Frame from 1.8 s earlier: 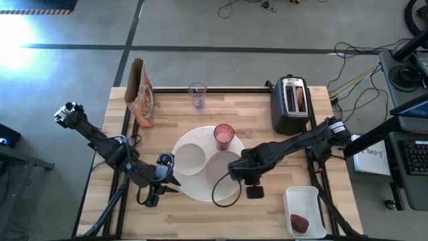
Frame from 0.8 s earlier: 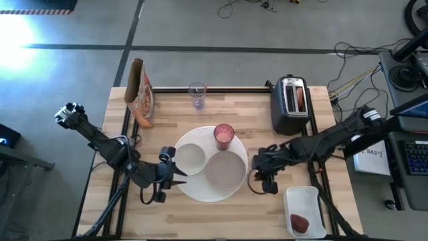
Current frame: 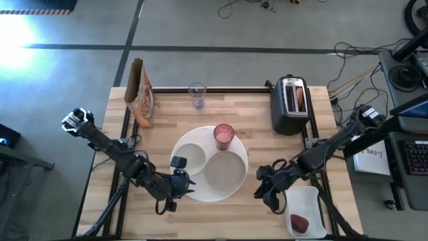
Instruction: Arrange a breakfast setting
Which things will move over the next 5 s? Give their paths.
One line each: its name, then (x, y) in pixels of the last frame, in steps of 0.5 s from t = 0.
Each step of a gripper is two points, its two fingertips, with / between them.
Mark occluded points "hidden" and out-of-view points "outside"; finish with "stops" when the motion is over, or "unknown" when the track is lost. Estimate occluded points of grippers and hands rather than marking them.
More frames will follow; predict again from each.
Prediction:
robot's left gripper: (195, 185)/(194, 190) (196, 177)/(195, 182) (194, 169)/(193, 174) (194, 168)/(194, 173) (194, 168)/(194, 173) (187, 161)/(188, 166) (181, 145)/(182, 150) (180, 135)/(183, 139) (170, 141)/(173, 144) (147, 139)/(151, 140) (138, 130)/(151, 132)
robot's right gripper: (255, 199)/(255, 197) (253, 194)/(253, 192) (258, 171)/(259, 169) (258, 142)/(261, 137) (260, 124)/(265, 120) (261, 129)/(265, 125) stops

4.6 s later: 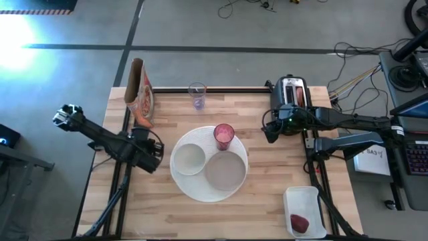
orange cereal bag: (140, 93) (140, 93) (140, 93) (140, 93) (141, 93) (140, 93) (142, 93) (146, 92) (154, 93) (166, 106) (164, 132)
robot's left gripper: (146, 138)/(151, 139) (138, 129)/(151, 131) (137, 119)/(150, 118) (133, 114)/(146, 113) (136, 107)/(149, 106) (133, 108)/(143, 106) (140, 108)/(141, 107) (145, 107)/(145, 107) (151, 102)/(151, 102) (158, 111)/(158, 111) (159, 127)/(159, 127)

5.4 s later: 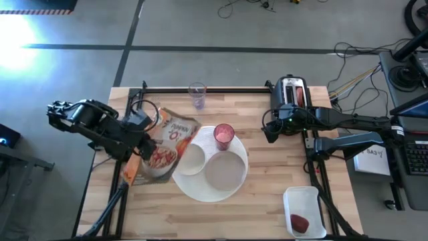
orange cereal bag: (160, 147) (150, 165) (151, 172) (153, 176) (158, 178) (161, 179) (162, 180) (161, 180) (160, 180) (160, 179) (160, 173)
robot's left gripper: (155, 141)/(155, 141) (148, 160)/(148, 160) (145, 170)/(145, 170) (152, 166)/(152, 166) (157, 162)/(157, 162) (162, 159)/(162, 159) (163, 160)/(163, 160) (163, 159)/(163, 159) (162, 161)/(162, 161) (162, 158)/(162, 158) (161, 156)/(161, 156)

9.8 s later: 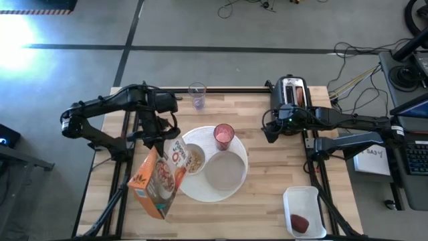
orange cereal bag: (160, 176) (157, 173) (153, 171) (152, 168) (156, 164) (156, 161) (159, 161) (161, 153) (163, 134) (163, 117) (158, 103)
robot's left gripper: (161, 157)/(161, 157) (154, 162)/(154, 162) (148, 169)/(148, 169) (149, 167)/(149, 167) (152, 164)/(152, 164) (152, 162)/(152, 162) (153, 163)/(153, 163) (153, 159)/(153, 159) (153, 143)/(153, 143) (152, 118)/(152, 118) (155, 107)/(155, 107)

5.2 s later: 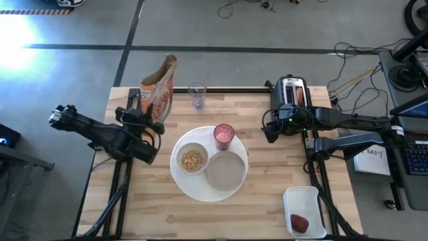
orange cereal bag: (156, 98) (149, 96) (142, 94) (139, 94) (136, 94) (140, 93) stops
robot's left gripper: (153, 104)/(153, 104) (147, 104)/(147, 104) (140, 105)/(140, 105) (135, 107)/(135, 107) (135, 108)/(135, 108) (137, 113)/(143, 112) (141, 120)/(149, 119) (143, 129)/(152, 129) (165, 140)/(172, 143) (174, 146)/(180, 152) (180, 148)/(185, 155)

